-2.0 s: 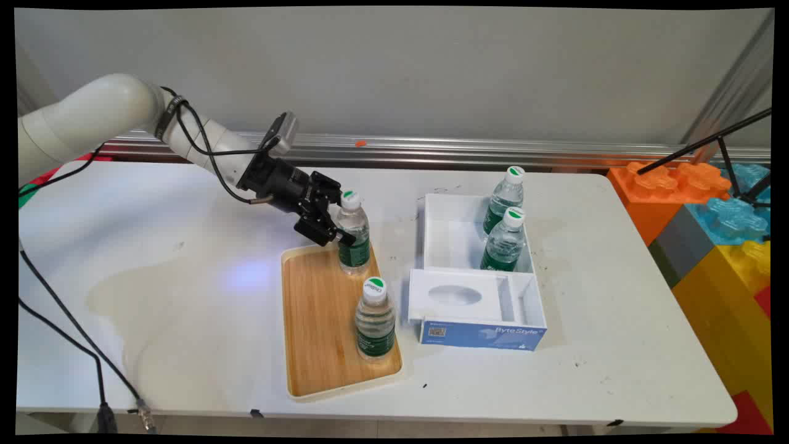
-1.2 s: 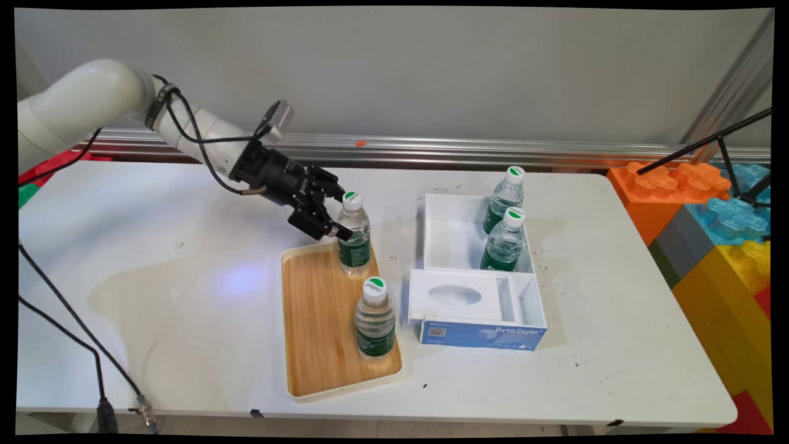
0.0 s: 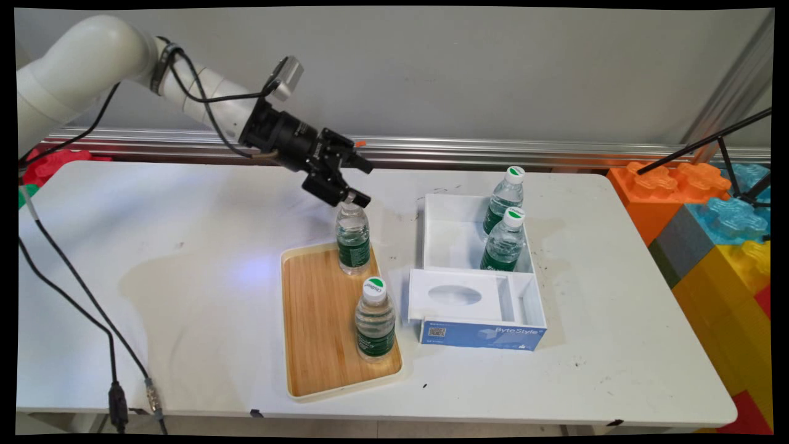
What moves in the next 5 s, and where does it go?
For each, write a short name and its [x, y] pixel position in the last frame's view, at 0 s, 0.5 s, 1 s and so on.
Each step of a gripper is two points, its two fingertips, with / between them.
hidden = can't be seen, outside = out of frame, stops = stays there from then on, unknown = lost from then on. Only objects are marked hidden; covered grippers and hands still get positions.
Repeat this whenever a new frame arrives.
black robot gripper: [369, 202]/[371, 168] [399, 195]/[399, 161] [422, 207]/[420, 172] [440, 219]/[437, 185] [455, 230]/[450, 196] [470, 242]/[463, 208] [482, 249]/[473, 216] [494, 248]/[484, 216] [501, 253]/[491, 221] [503, 257]/[493, 225] [507, 254]/[497, 229]

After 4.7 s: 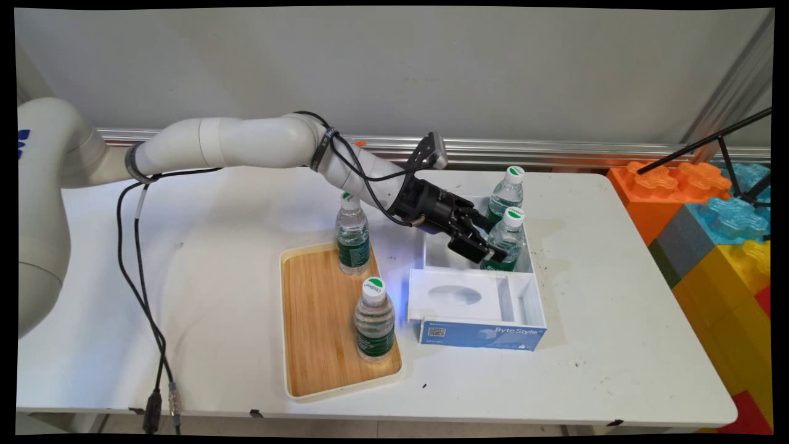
water bottle with green label: [503, 247] [505, 246] [505, 245] [505, 243] [506, 232] [503, 217] [494, 207] [484, 197] [467, 195] [439, 203] [411, 212]
black robot gripper: [504, 258]/[494, 227] [508, 253]/[498, 229] [510, 250]/[499, 231] [510, 247]/[500, 227] [511, 235]/[502, 215] [509, 219]/[500, 199] [498, 208]/[491, 189] [487, 197]/[482, 179] [469, 194]/[466, 176] [438, 203]/[438, 185] [408, 212]/[411, 194]

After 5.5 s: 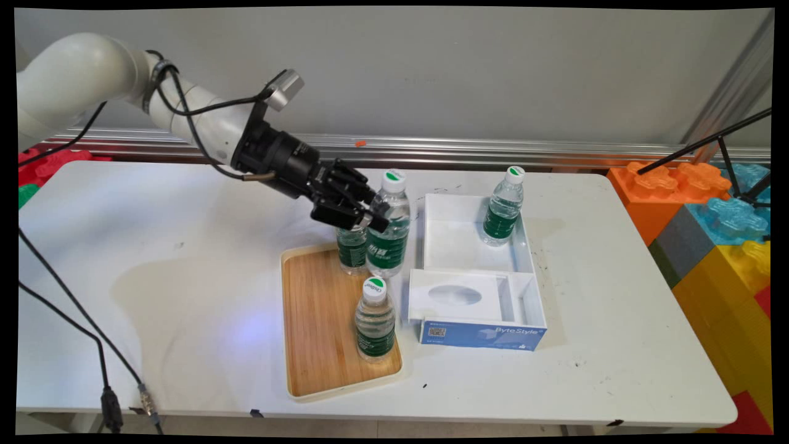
water bottle with green label: [388, 226] [373, 238] [361, 252] [356, 262] [360, 265] [365, 264] [370, 263] [371, 265] [369, 268] [366, 272] [365, 275]
black robot gripper: [386, 227]/[390, 207] [370, 238]/[374, 218] [359, 253]/[362, 232] [353, 263]/[357, 242] [358, 265]/[361, 244] [365, 265]/[366, 243] [370, 264]/[370, 242] [371, 266]/[371, 244] [368, 270]/[369, 248] [365, 276]/[366, 253] [364, 279]/[365, 255]

